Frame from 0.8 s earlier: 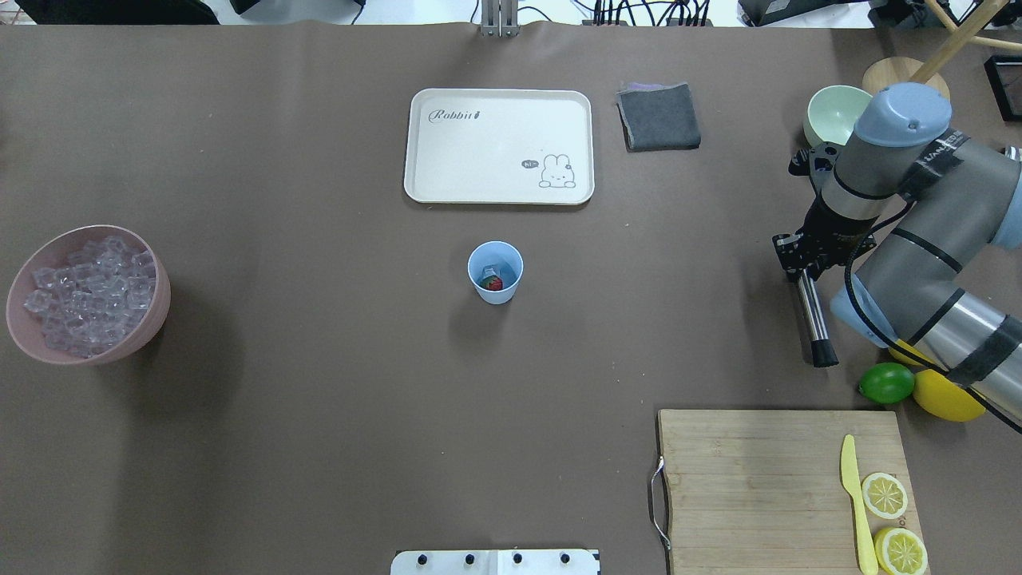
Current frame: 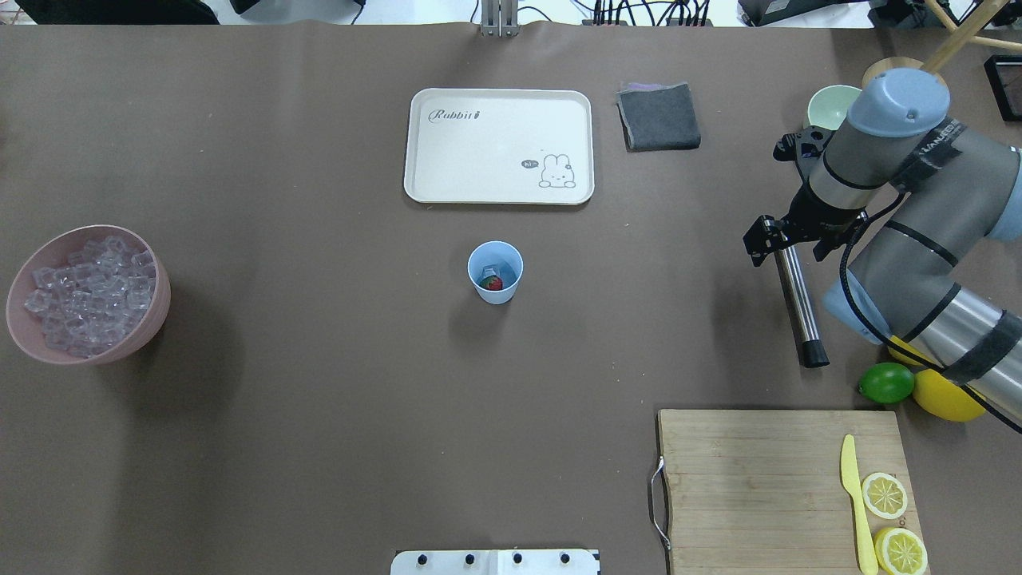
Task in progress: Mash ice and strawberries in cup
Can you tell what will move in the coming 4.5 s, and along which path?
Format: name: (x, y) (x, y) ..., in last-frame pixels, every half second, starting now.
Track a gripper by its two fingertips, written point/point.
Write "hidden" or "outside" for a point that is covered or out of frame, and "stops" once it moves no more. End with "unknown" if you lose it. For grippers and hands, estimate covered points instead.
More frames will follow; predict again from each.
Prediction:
robot's right gripper: (751, 267)/(808, 262) (802, 225)/(861, 222) (995, 248)/outside outside outside outside outside outside outside outside

